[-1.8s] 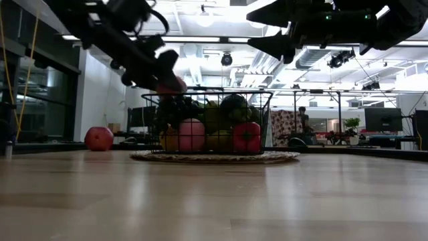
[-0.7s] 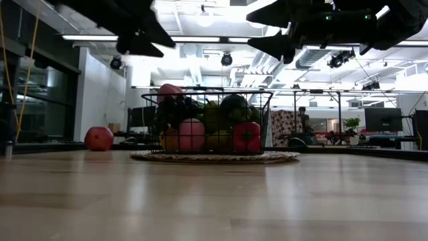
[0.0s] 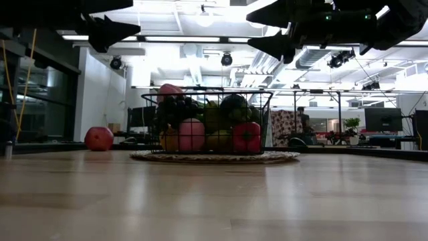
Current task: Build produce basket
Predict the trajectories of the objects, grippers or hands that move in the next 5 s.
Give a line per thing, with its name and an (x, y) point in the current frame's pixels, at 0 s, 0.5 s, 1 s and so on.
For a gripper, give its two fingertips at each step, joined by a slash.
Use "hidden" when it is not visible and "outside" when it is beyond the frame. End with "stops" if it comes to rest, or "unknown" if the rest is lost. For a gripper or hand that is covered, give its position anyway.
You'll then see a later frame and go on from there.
robot's left gripper: (142, 29)/(140, 8) (142, 29)/(140, 8) (142, 29)/(140, 8) (126, 61)/(143, 55) (99, 91)/(122, 94) (103, 109)/(127, 112) (91, 114)/(117, 116) (84, 120)/(110, 119) (83, 122)/(109, 127) (100, 126)/(123, 135) (106, 124)/(127, 136)

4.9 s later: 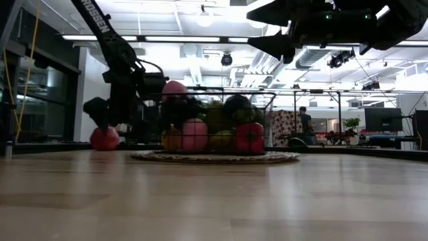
pink peach: (175, 95) (175, 96) (175, 96) (175, 96) (175, 96) (175, 96) (175, 96) (176, 96) (187, 96) (198, 95) (201, 94)
black wire produce basket: (211, 122) (219, 122) (219, 122) (219, 122) (219, 122) (219, 122) (219, 122) (219, 122) (232, 122) (246, 122) (249, 122)
robot's left gripper: (104, 130)/(126, 141) (110, 101)/(128, 115) (112, 103)/(129, 117) (115, 97)/(132, 109) (102, 112)/(118, 124) (103, 108)/(108, 114) (99, 117)/(99, 117) (98, 125)/(98, 125) (109, 124)/(109, 124) (103, 122)/(103, 122) (88, 114)/(88, 114)
robot's right gripper: (246, 17)/(247, 41) (246, 17)/(247, 41) (246, 17)/(247, 41) (246, 17)/(247, 41) (246, 17)/(247, 41) (245, 25)/(247, 48) (244, 26)/(247, 50) stops

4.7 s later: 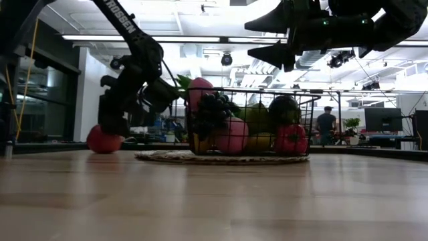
red pomegranate: (104, 139) (105, 139) (105, 139) (105, 139) (105, 139) (105, 139) (105, 139) (104, 139) (104, 139) (104, 130) (128, 64)
robot's left gripper: (97, 120)/(97, 120) (90, 106)/(90, 106) (119, 96)/(119, 96) (114, 100)/(114, 105) (106, 108)/(104, 117) (108, 116)/(113, 120) (107, 121)/(116, 124) (105, 129)/(112, 133) (104, 130)/(111, 134) (104, 127)/(107, 129) (139, 60)/(143, 53)

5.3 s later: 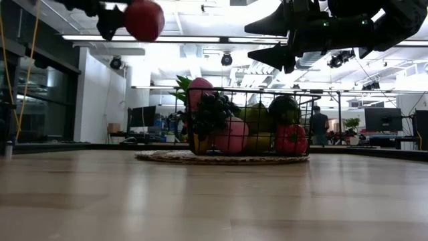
red pomegranate: (144, 20) (142, 29) (142, 29) (142, 32) (152, 38) (159, 44) (166, 49) (180, 54) (221, 56) (263, 58) (271, 67)
robot's left gripper: (140, 22)/(138, 7) (140, 35)/(135, 18) (140, 35)/(135, 17) (140, 35)/(135, 17) (148, 46)/(146, 26) (163, 57)/(163, 38) (171, 55)/(171, 36) (171, 57)/(172, 37) (157, 59)/(159, 41) (142, 36)/(140, 15) (143, 42)/(143, 23)
robot's right gripper: (245, 30)/(247, 55) (245, 32)/(247, 54) (246, 27)/(245, 47) (246, 46)/(247, 59) (222, 49)/(227, 54) (175, 63)/(185, 62) (170, 57)/(183, 53) (170, 56)/(182, 53) (187, 65)/(199, 56) (256, 53)/(268, 55) (265, 79)/(276, 86)

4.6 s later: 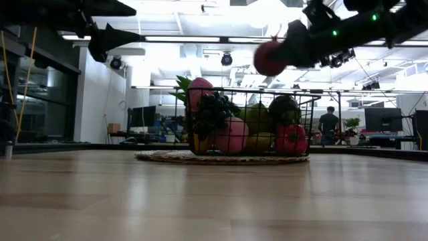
red pomegranate: (271, 58) (271, 69) (270, 80) (265, 91) (260, 98) stops
robot's left gripper: (142, 38)/(141, 18) (143, 42)/(143, 23) (143, 42)/(143, 23) (143, 42)/(143, 23) (143, 42)/(143, 23) (143, 42)/(143, 23) (144, 41)/(143, 23) (144, 40)/(143, 21) (142, 28)/(137, 8) (110, 13)/outside (109, 28)/(108, 28)
robot's right gripper: (265, 56)/(277, 61) (265, 79)/(276, 86) (265, 81)/(277, 86) (267, 82)/(280, 86) (268, 83)/(286, 86) (269, 87)/(287, 91) (260, 66)/(273, 78) (267, 13)/(262, 37) stops

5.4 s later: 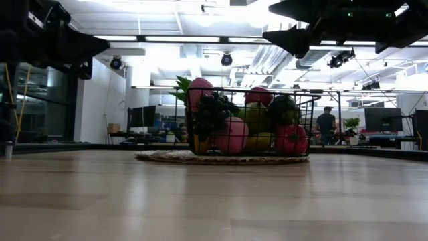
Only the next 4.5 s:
robot's left gripper: (113, 46)/(113, 46) (114, 47)/(113, 47) (114, 47)/(114, 47) (114, 47)/(114, 47) (114, 47)/(114, 47) (114, 47)/(114, 47) (114, 47)/(114, 47) (114, 47)/(114, 47) (113, 46)/(113, 46) (101, 41)/(101, 41)
robot's right gripper: (268, 10)/(262, 35) (266, 17)/(263, 42) (289, 40)/(289, 41) (322, 37)/(322, 37) (331, 49)/(331, 49) (330, 65)/(330, 65) stops

